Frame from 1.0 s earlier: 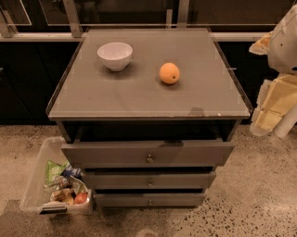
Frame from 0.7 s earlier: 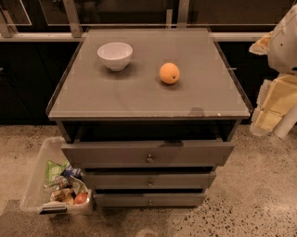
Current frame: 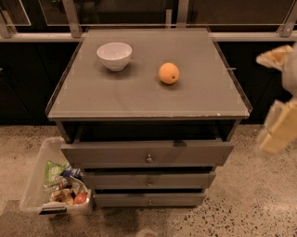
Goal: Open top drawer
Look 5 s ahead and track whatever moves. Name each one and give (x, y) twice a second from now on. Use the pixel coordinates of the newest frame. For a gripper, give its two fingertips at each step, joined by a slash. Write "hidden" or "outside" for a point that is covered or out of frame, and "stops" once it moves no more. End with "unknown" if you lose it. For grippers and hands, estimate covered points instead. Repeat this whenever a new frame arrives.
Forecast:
robot gripper with yellow fingers: (258, 60)/(261, 152) (252, 115)/(242, 192) (232, 148)/(218, 207) (222, 148)/(207, 201) (223, 147)/(207, 199) (215, 136)/(200, 185) (209, 128)/(195, 173) (206, 129)/(193, 170) (203, 131)/(190, 167) (201, 132)/(188, 169) (202, 136)/(190, 172)

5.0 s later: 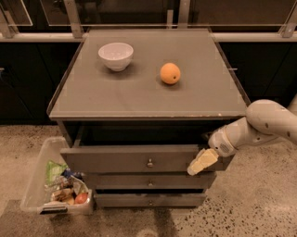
gray drawer with metal knob: (149, 145) (149, 148) (148, 151) (148, 152) (149, 155) (149, 156) (148, 161) (150, 164) (149, 167) stops
robot gripper with yellow fingers: (202, 136)/(190, 172) (202, 139)/(190, 175) (203, 141)/(190, 176) (203, 142)/(190, 178) (204, 144)/(189, 181) (204, 146)/(188, 184) (204, 151)/(186, 192) (208, 155)/(188, 196) (213, 161)/(192, 203) (213, 160)/(193, 201) (216, 154)/(194, 197)

